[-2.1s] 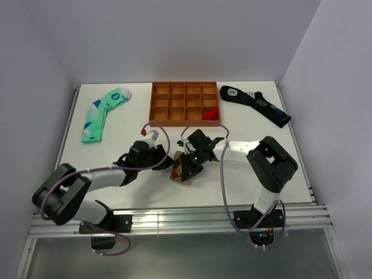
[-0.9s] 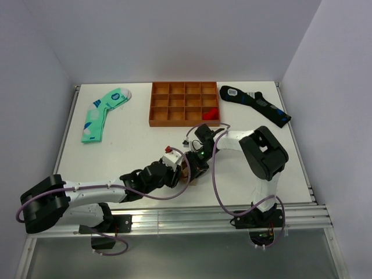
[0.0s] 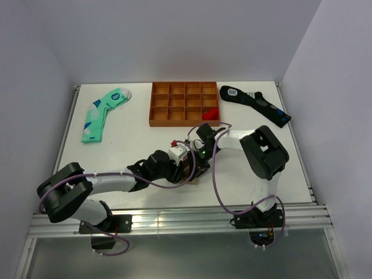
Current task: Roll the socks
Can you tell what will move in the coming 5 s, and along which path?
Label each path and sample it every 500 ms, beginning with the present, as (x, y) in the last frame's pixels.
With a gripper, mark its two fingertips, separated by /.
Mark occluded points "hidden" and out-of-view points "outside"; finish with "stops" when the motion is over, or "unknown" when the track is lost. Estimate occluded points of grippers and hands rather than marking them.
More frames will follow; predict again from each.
robot's left gripper: (180, 169)/(185, 174) (182, 172)/(187, 177) (184, 172)/(189, 177) (184, 172)/(188, 177) (185, 174)/(188, 176) (189, 177)/(190, 178) (189, 179)/(190, 179) (190, 180)/(190, 180) (188, 180)/(189, 180) (182, 179)/(183, 179) (177, 179)/(178, 179)
robot's right gripper: (189, 180)/(190, 180) (190, 179)/(191, 179) (191, 179)/(191, 179) (192, 175)/(193, 175) (192, 175)/(193, 175) (194, 175)/(196, 175) (194, 171)/(197, 171) (193, 165)/(197, 162) (184, 173)/(189, 169) (187, 173)/(192, 168) (181, 173)/(186, 169)

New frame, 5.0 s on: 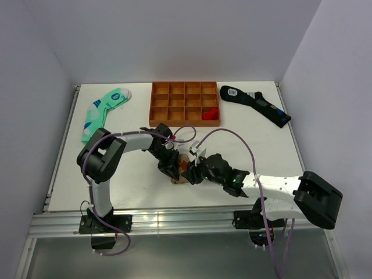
robot's left gripper: (177, 179)/(178, 179) (176, 179)/(177, 179) (176, 179)/(177, 179) (175, 179)/(176, 179) (174, 178)/(175, 178) (171, 174)/(172, 174) (170, 172)/(171, 172) (170, 172)/(171, 172) (171, 167)/(173, 167) (166, 154)/(168, 154) (167, 165)/(171, 166)
robot's right gripper: (181, 173)/(186, 169) (180, 173)/(185, 168) (178, 180)/(182, 175) (177, 180)/(181, 175) (176, 180)/(181, 175) (170, 181)/(175, 177) (169, 179)/(174, 175) (172, 176)/(173, 176) (173, 176)/(174, 176) (171, 183)/(171, 182) (180, 180)/(180, 179)

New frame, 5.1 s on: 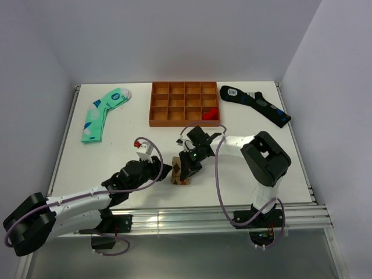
brown argyle sock: (181, 171) (185, 171) (188, 171) (191, 172) (193, 173) (194, 173) (195, 173) stops
robot's left gripper: (168, 165)/(171, 166) (170, 172)/(177, 176) (180, 174)/(187, 180) (184, 180)/(189, 187) (186, 179)/(190, 184) (188, 181)/(192, 187) (189, 182)/(193, 188) (192, 181)/(195, 187) (188, 178)/(193, 185) (186, 178)/(192, 185) (189, 179)/(192, 183)
robot's right gripper: (182, 179)/(182, 179) (188, 179)/(188, 179) (188, 179)/(188, 179) (188, 175)/(188, 175) (192, 181)/(192, 181) (193, 183)/(193, 183) (194, 182)/(195, 183) stops

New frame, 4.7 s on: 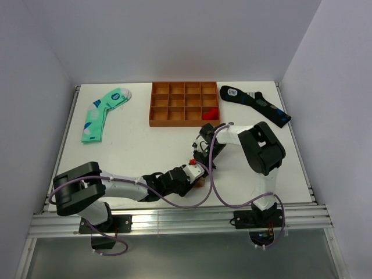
brown argyle sock: (197, 173) (199, 172) (200, 173) (200, 173) (201, 174) (201, 178) (201, 180) (200, 180) stops
robot's left gripper: (187, 178)/(192, 185) (192, 181)/(193, 182) (194, 181)/(195, 182) (195, 182)/(196, 183) (198, 184)/(199, 185) (196, 189)/(197, 189) (196, 190)/(197, 191) (194, 188)/(195, 188) (194, 188)/(195, 188) (193, 187)/(194, 187) (190, 186)/(191, 186)
robot's right gripper: (196, 181)/(197, 181) (197, 180)/(198, 181) (197, 179)/(199, 180) (194, 172)/(199, 173) (198, 165)/(203, 166) (197, 156)/(203, 158) (207, 159)/(212, 160) (210, 159)/(214, 160) (197, 181)/(202, 180) (197, 184)/(202, 183) (192, 188)/(199, 187)

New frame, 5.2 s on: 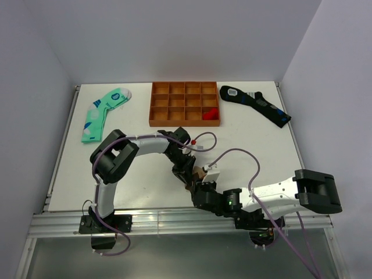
brown argyle sock: (196, 179) (198, 177) (199, 177) (197, 178) (194, 184) (191, 186) (188, 185) (185, 184) (180, 179) (180, 172) (182, 171)
robot's left gripper: (190, 185)/(191, 185) (188, 182)/(189, 182) (187, 181)/(188, 181) (188, 180)/(189, 180) (181, 162)/(184, 163) (180, 168)/(183, 169) (180, 171)/(185, 173) (173, 176)/(179, 178) (169, 170)/(175, 171) (167, 175)/(173, 177) (167, 172)/(175, 174)
robot's right gripper: (190, 189)/(198, 187) (186, 188)/(196, 186) (189, 188)/(196, 186) (192, 187)/(195, 186) (192, 191)/(194, 191) (189, 192)/(191, 192) (187, 190)/(189, 191) (185, 190)/(187, 190) (178, 185)/(179, 186) (180, 174)/(181, 175) (183, 175)/(184, 175)

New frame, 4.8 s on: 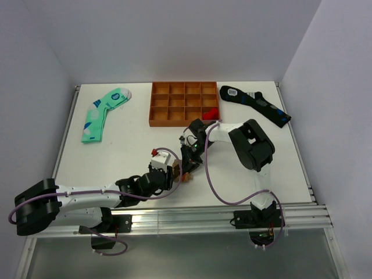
brown argyle sock: (182, 171) (183, 171) (184, 171) (185, 171) (185, 171) (185, 171) (185, 171) (186, 171) (189, 169) (192, 169) (194, 169)
robot's left gripper: (167, 173)/(174, 175) (167, 170)/(175, 173) (169, 172)/(176, 174) (171, 171)/(178, 173) (170, 170)/(177, 173) (170, 170)/(178, 173) (174, 172)/(182, 177) (180, 172)/(187, 180) (180, 170)/(187, 178) (183, 173)/(189, 182) (187, 171)/(192, 180)
robot's right gripper: (183, 175)/(184, 175) (184, 175)/(185, 175) (184, 175)/(185, 176) (185, 176)/(186, 176) (185, 176)/(186, 176) (185, 176)/(186, 176) (185, 175)/(186, 176) (185, 175)/(186, 176) (191, 173)/(192, 173) (195, 173)/(196, 173) (195, 172)/(197, 173)

